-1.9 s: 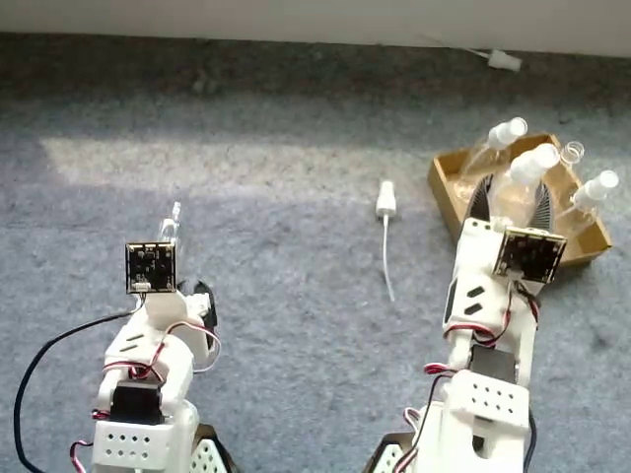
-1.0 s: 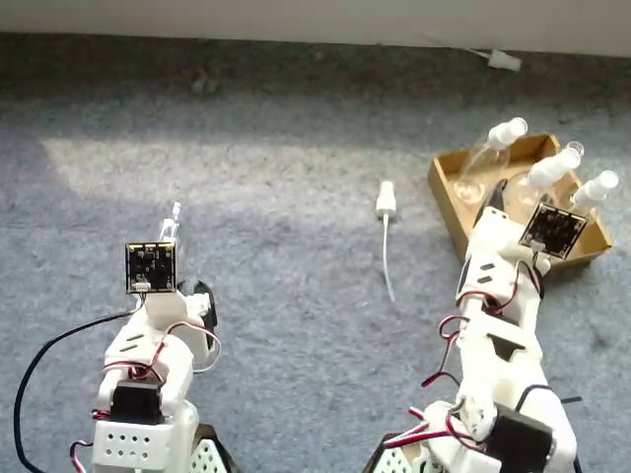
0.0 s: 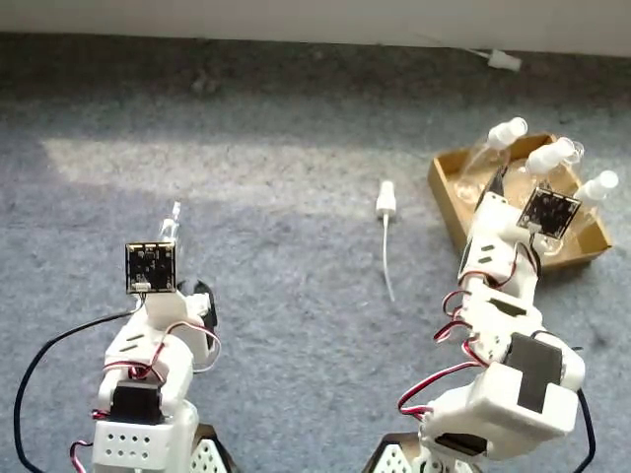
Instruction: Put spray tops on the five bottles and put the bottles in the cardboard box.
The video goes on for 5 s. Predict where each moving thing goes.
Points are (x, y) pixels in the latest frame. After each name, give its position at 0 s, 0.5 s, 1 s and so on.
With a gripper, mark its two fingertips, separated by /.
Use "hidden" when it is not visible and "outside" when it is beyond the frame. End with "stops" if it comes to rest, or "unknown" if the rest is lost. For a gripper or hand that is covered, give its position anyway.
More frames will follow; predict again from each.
clear bottle with white spray top: (525, 182) (518, 175) (516, 177) (514, 182) (514, 187) (512, 189) (507, 189) (508, 195) (509, 200) stops
right gripper: (505, 166)/(544, 180) (497, 157)/(537, 169) (496, 158)/(536, 172) (492, 166)/(532, 180) (493, 173)/(532, 187) (491, 174)/(531, 187) (486, 174)/(528, 184) (483, 178)/(532, 188) (483, 181)/(537, 193) (483, 186)/(538, 197) (481, 195)/(538, 203)

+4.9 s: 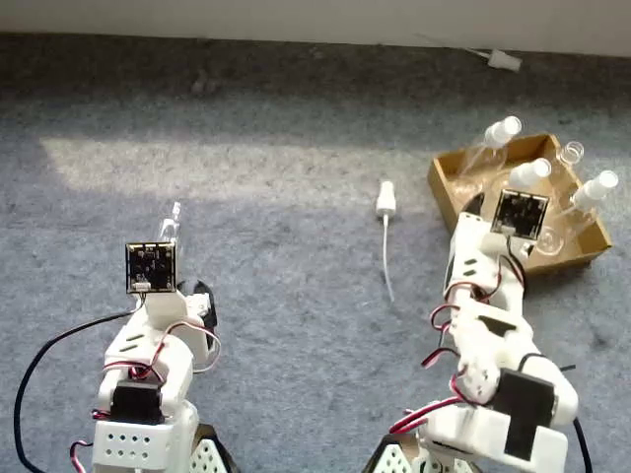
clear bottle without top: (163, 257) (163, 257) (163, 257) (163, 257) (163, 257) (163, 257) (163, 257) (163, 257) (163, 257) (168, 251) (174, 244)
left gripper: (183, 281)/(199, 281) (157, 280)/(172, 278) (116, 300)/(131, 295) (67, 333)/(80, 325) (47, 365)/(59, 355) (43, 387)/(54, 376) (41, 396)/(51, 384) stops
right gripper: (482, 192)/(538, 201) (477, 204)/(538, 213) (442, 218)/(504, 221) (387, 233)/(448, 226) (321, 235)/(378, 222) (250, 220)/(301, 207) (209, 220)/(256, 207) (187, 229)/(233, 217) (166, 237)/(210, 227) (176, 243)/(218, 232) (185, 249)/(226, 238)

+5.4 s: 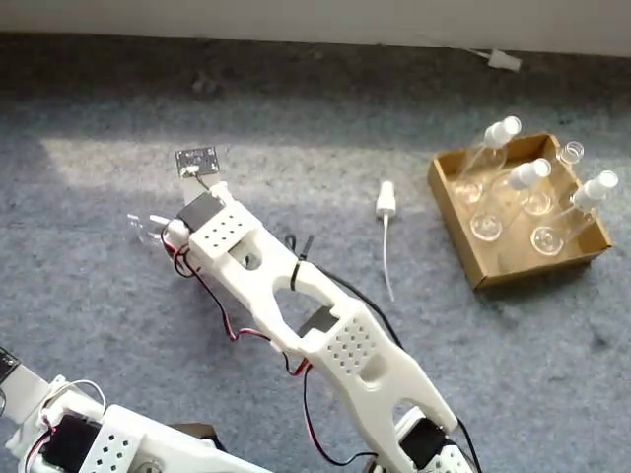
clear bottle without top: (178, 239) (169, 245) (159, 250) (155, 252) (155, 252) (155, 252) (157, 248) (159, 244) (173, 154) (217, 68) (251, 112)
right gripper: (193, 254)/(233, 242) (187, 258)/(214, 235) (180, 262)/(195, 227) (176, 259)/(186, 218) (167, 245)/(177, 202) (161, 274)/(159, 231) (164, 268)/(163, 229) (167, 261)/(168, 227) (181, 181)/(201, 147) (209, 102)/(251, 66) (246, 142)/(292, 102)

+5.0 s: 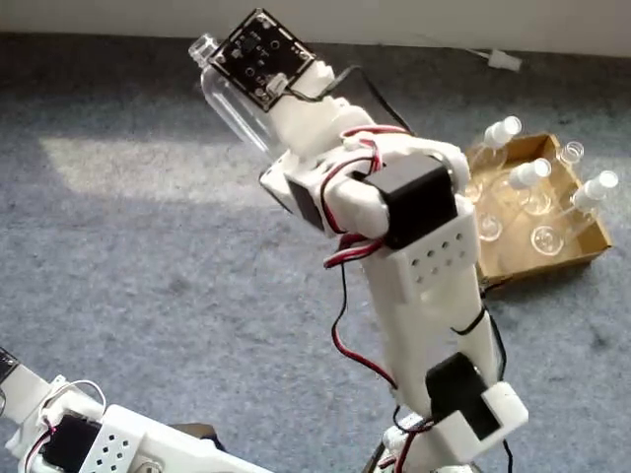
clear bottle without top: (251, 112) (304, 175) (340, 233) (354, 285) (360, 312) (363, 318) (360, 328) (342, 345) stops
right gripper: (246, 142)/(292, 102) (299, 204)/(340, 170) (334, 259)/(370, 232) (346, 306)/(378, 284) (350, 330)/(381, 309) (349, 329)/(385, 304) (344, 317)/(382, 290) (325, 307)/(362, 277) (317, 323)/(352, 294) (316, 333)/(348, 305) (315, 334)/(346, 306)

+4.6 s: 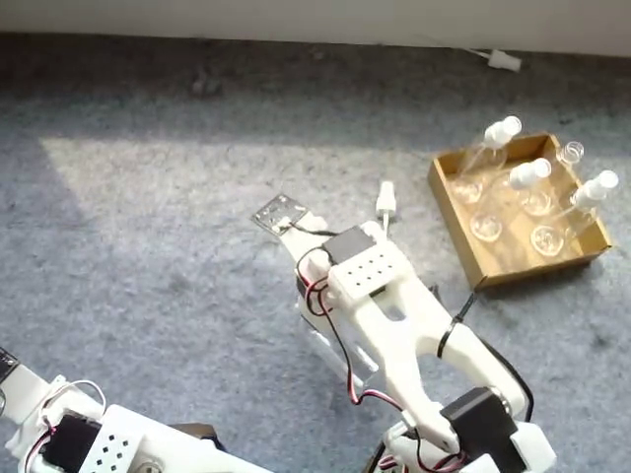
clear bottle without top: (340, 348) (340, 346) (340, 348) (339, 351) (336, 355) (334, 354) (334, 354) (331, 347) (331, 315) (399, 281) (427, 283)
left gripper: (41, 396)/(51, 384) (41, 396)/(51, 384) (41, 396)/(51, 384) (41, 396)/(51, 384) (41, 396)/(51, 384) (41, 396)/(51, 384) (41, 396)/(51, 384) (41, 396)/(51, 384) (45, 391)/(56, 380) (65, 367)/(77, 358) (137, 321)/(152, 319)
right gripper: (315, 334)/(347, 306) (315, 333)/(346, 306) (312, 340)/(344, 311) (307, 350)/(341, 318) (302, 355)/(336, 321) (306, 358)/(337, 323) (310, 353)/(333, 328) (307, 347)/(331, 322) (305, 320)/(337, 292) (354, 290)/(409, 257) (382, 273)/(449, 251)

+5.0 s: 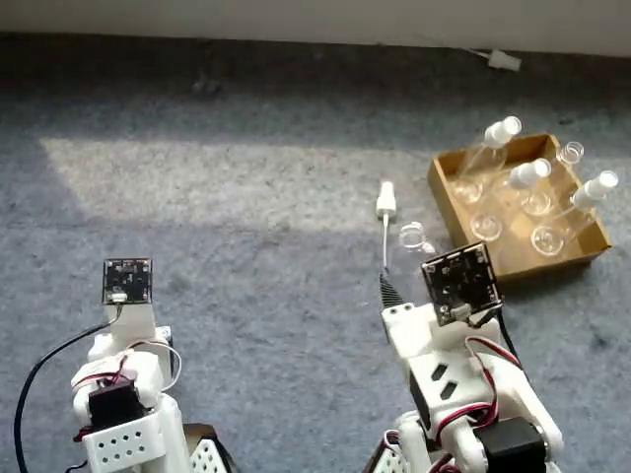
clear bottle without top: (427, 283) (436, 282) (439, 287) (467, 292) (462, 279) (462, 276) (459, 275) stops
white spray top with tube: (385, 223) (385, 223) (385, 223) (385, 223) (385, 223) (385, 223) (385, 223) (385, 223) (385, 223) (374, 223) (346, 223)
left gripper: (137, 321)/(152, 319) (185, 292)/(200, 295) (194, 280)/(209, 283) (198, 278)/(213, 281) (196, 276)/(211, 279) (234, 268)/(247, 272) (277, 234)/(292, 236) (325, 213)/(345, 216) (354, 207)/(389, 210) (364, 204)/(393, 207) (344, 200)/(362, 203)
right gripper: (382, 273)/(449, 251) (395, 272)/(461, 258) (397, 277)/(466, 262) (435, 269)/(501, 271) (430, 262)/(492, 264) (430, 259)/(492, 261) (427, 261)/(489, 262) stops

